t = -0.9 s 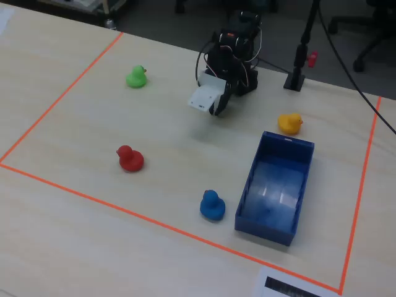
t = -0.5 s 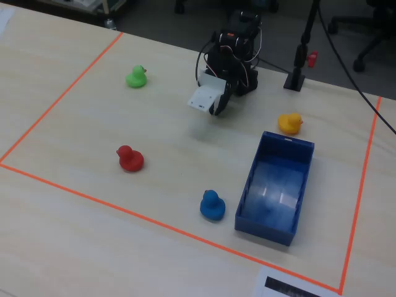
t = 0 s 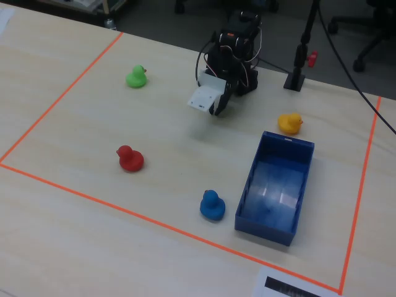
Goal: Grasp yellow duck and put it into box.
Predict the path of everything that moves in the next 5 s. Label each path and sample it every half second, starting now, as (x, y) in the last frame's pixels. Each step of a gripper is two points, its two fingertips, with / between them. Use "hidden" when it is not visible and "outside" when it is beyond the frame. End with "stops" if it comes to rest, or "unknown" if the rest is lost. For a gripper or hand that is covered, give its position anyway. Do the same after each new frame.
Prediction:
black robot gripper: (212, 114)/(217, 115) (212, 114)/(217, 115) (212, 114)/(217, 115) (212, 114)/(217, 115) (214, 115)/(219, 116) (219, 108)/(225, 110) (226, 96)/(234, 98) (241, 95)/(252, 97) (267, 110)/(286, 109) (284, 119)/(309, 117) (287, 121)/(314, 118)

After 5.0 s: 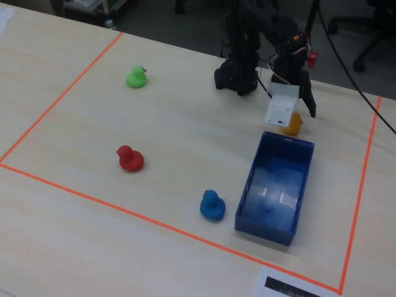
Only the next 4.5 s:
yellow rubber duck: (290, 124) (290, 124) (288, 124) (279, 120) (279, 115) (279, 125) (272, 151) (265, 178) (264, 188) (265, 187)
black robot gripper: (287, 121)/(314, 118) (286, 122)/(315, 119) (287, 122)/(304, 121) (278, 117)/(288, 118) (276, 112)/(287, 114) (272, 108)/(282, 110) (256, 105)/(264, 106) (239, 102)/(246, 102) (226, 109)/(231, 109) (218, 116)/(223, 118)

